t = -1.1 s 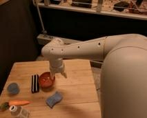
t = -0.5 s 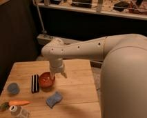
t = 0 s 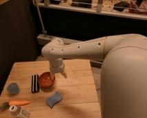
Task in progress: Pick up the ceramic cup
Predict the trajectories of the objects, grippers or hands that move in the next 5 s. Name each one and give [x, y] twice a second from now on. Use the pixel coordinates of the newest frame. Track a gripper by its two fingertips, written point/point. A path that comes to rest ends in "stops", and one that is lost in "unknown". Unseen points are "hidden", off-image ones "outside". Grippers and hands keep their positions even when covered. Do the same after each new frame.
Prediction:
robot's right gripper: [51, 78]/[66, 76] [51, 78]/[66, 76] [51, 78]/[66, 76] [49, 76]/[63, 73] [36, 71]/[50, 66] [19, 74]/[32, 67] [16, 78]/[29, 70] [16, 82]/[28, 73] [15, 85]/[27, 75] [11, 88]/[22, 77] [10, 88]/[22, 78]

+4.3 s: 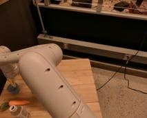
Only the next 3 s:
blue-gray ceramic cup: [13, 88] [13, 88] [13, 88] [15, 88] [17, 85] [20, 79] [23, 74]
robot's right gripper: [12, 87]/[23, 77] [10, 88]/[22, 78] [11, 88]/[22, 78] [16, 88]/[22, 82] [20, 83]/[20, 83] [25, 73]/[26, 73] [28, 71]/[29, 70]

